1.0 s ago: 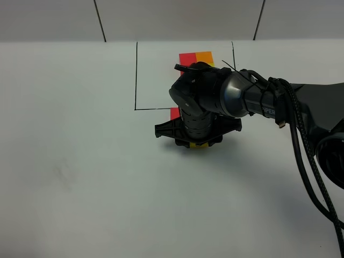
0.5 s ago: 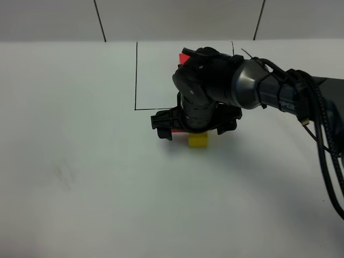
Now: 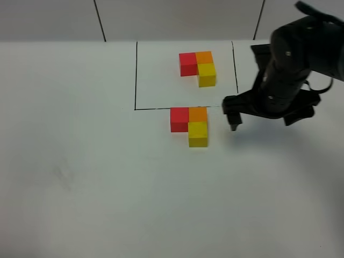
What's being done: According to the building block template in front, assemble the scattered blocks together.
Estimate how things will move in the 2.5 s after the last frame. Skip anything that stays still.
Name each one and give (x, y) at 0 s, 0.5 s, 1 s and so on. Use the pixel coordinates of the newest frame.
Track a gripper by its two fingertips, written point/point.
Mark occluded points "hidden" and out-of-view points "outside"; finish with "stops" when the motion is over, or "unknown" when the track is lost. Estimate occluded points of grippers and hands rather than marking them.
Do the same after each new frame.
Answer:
black robot gripper: (234, 130)/(287, 125) (305, 143)/(343, 139) (325, 195)/(343, 192) outside outside outside

